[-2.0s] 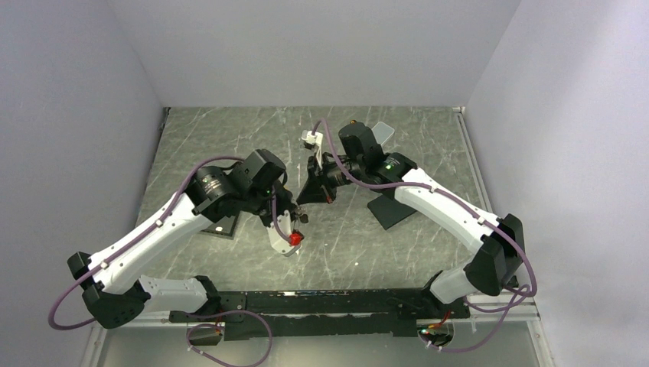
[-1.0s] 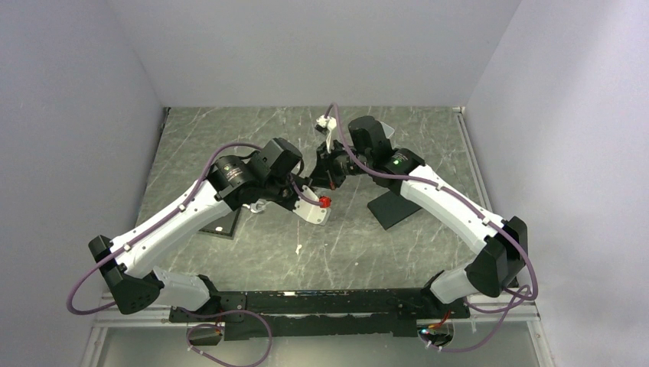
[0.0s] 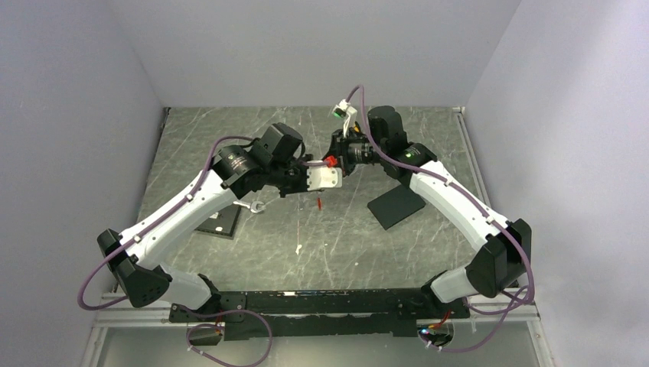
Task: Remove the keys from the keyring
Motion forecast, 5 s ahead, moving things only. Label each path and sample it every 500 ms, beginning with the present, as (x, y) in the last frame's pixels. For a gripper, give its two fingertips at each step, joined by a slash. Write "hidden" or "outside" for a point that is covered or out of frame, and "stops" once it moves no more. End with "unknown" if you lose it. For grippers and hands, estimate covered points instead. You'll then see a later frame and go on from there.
metal keyring with red handle: (319, 193) (313, 176) (310, 172) (318, 177) (304, 189) (306, 195) (307, 196) (308, 195) (309, 195) (307, 193) (293, 197)
yellow-headed key: hidden hidden (304, 165) (312, 167) (303, 183) (301, 185) (301, 187) (302, 186) (301, 188) (303, 187) (293, 189)
black-headed key: hidden (319, 169) (321, 170) (323, 169) (316, 184) (312, 190) (311, 190) (311, 187) (312, 190) hidden hidden
robot's left gripper: (309, 185)/(309, 185) (307, 182)/(308, 193) (280, 151)/(283, 159) (289, 151)/(289, 154) (296, 159)/(296, 164) (301, 167)/(300, 171) (302, 170)/(302, 172) (303, 171)/(303, 171) (303, 173)/(303, 173) (295, 173)/(295, 173) (291, 178)/(291, 178)
robot's right gripper: (314, 168)/(314, 168) (315, 155)/(315, 155) (317, 150)/(317, 150) (316, 155)/(316, 155) (308, 167)/(308, 167) (307, 169)/(307, 169) (306, 169)/(306, 169) (306, 169)/(306, 169) (310, 166)/(309, 159) (324, 160)/(330, 152) (310, 188)/(315, 179)

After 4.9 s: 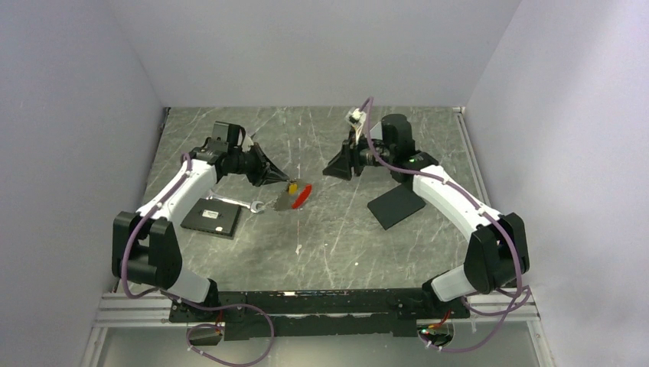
yellow-headed key: (292, 190) (296, 189) (298, 190) (304, 195) (310, 197) (311, 198) (311, 200) (312, 204) stops
robot's left gripper: (288, 178)/(288, 178) (291, 181)/(291, 181) (292, 180)/(292, 180) (293, 181)/(293, 181) (292, 183)/(292, 183) (284, 186)/(288, 175) (258, 154)/(269, 155) (278, 176)/(276, 194) (296, 193)/(291, 205) (299, 190)/(295, 198) (298, 195)/(298, 195)
robot's right gripper: (323, 172)/(327, 164) (300, 199)/(306, 189) (297, 194)/(304, 184) (296, 189)/(299, 185) (300, 191)/(300, 191) (302, 193)/(303, 193) (302, 193)/(302, 193) (302, 198)/(302, 198) stops

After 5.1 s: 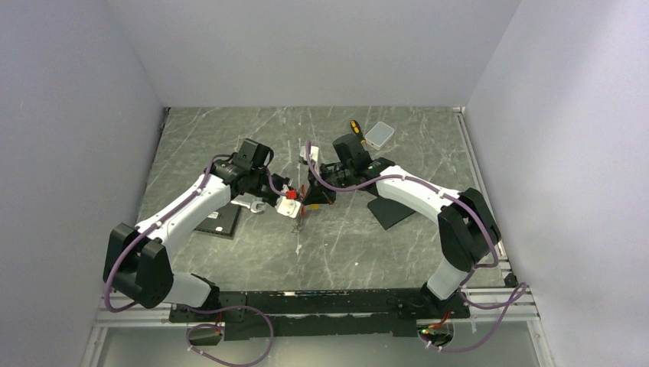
robot's left gripper: (299, 197)/(299, 197) (300, 198)/(300, 198) (299, 198)/(299, 198) (296, 202)/(296, 202) (291, 201)/(291, 201) (284, 216)/(284, 216) (281, 202)/(282, 214) (285, 193)/(285, 208) (294, 194)/(292, 206) (297, 195)/(293, 205) (294, 199)/(294, 199)

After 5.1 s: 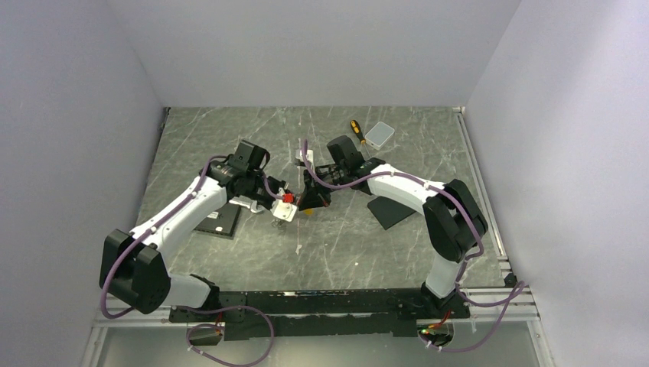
metal keyring with red handle: (289, 208) (289, 208) (290, 208) (289, 212) (289, 218) (292, 226) (308, 234) (318, 241) stops
yellow-headed key: (307, 211) (308, 211) (308, 211) (301, 210) (291, 215) (284, 228) (293, 233) (302, 240) stops
robot's left gripper: (294, 199)/(293, 200) (295, 198)/(293, 203) (294, 199)/(294, 199) (287, 194)/(287, 194) (270, 206)/(270, 206) (265, 222)/(265, 222) (265, 234)/(265, 240) (283, 231)/(282, 239) (288, 233)/(286, 241) (288, 233)/(287, 241) (290, 233)/(290, 235)
robot's right gripper: (298, 208)/(298, 208) (298, 208)/(298, 207) (298, 207)/(298, 206) (295, 201)/(295, 201) (279, 211)/(279, 211) (275, 224)/(275, 224) (286, 229)/(286, 229) (293, 237)/(293, 237) stops

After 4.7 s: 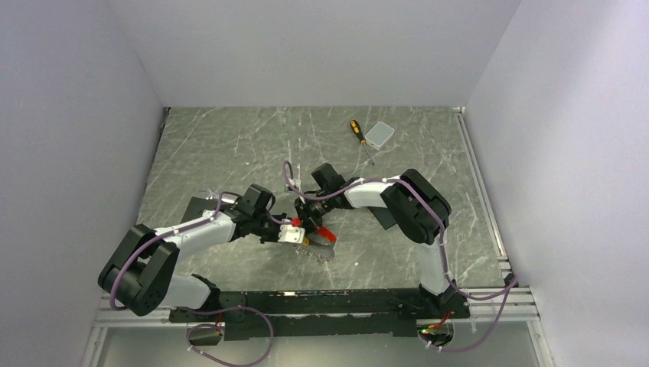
metal keyring with red handle: (319, 242) (319, 242) (320, 244) (320, 244) (323, 250) (326, 253) (328, 255) stops
yellow-headed key: (305, 241) (305, 242) (305, 242) (306, 239) (312, 244) (316, 247) (317, 248) (318, 248) (318, 249) (320, 248) (324, 249)
black-headed key: hidden hidden hidden (292, 240) (296, 243) (298, 246) hidden hidden (302, 251) stops
robot's left gripper: (290, 233)/(288, 238) (290, 233)/(289, 236) (290, 235)/(290, 235) (291, 232)/(291, 232) (287, 232)/(287, 232) (291, 226)/(290, 234) (299, 237)/(297, 245) (305, 237)/(302, 247) (304, 242)/(302, 247) (302, 242)/(302, 242) (304, 232)/(304, 232)
robot's right gripper: (294, 238)/(294, 238) (295, 238)/(295, 238) (295, 238)/(295, 238) (298, 236)/(299, 236) (305, 244)/(305, 244) (308, 246)/(308, 246) (308, 246)/(308, 246) (308, 247)/(308, 247) (309, 247)/(309, 247) (310, 246)/(310, 246) (317, 249)/(317, 249)

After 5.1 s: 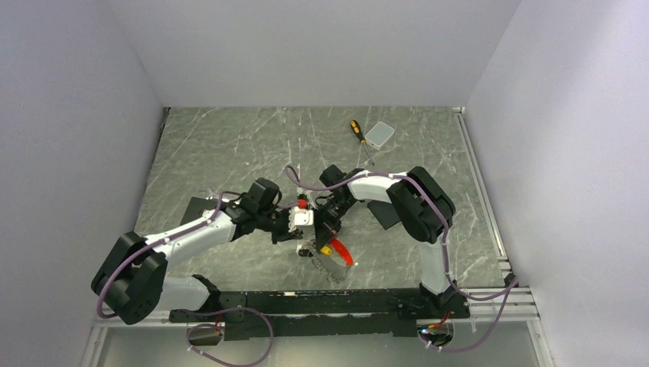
robot's left gripper: (302, 234)/(302, 238) (308, 238)/(305, 249) (310, 245)/(310, 247) (309, 239)/(309, 239) (307, 240)/(307, 240) (310, 238)/(307, 250) (314, 238)/(310, 250) (315, 246)/(314, 249) (313, 248)/(313, 248) (309, 241)/(309, 241) (307, 241)/(307, 241)

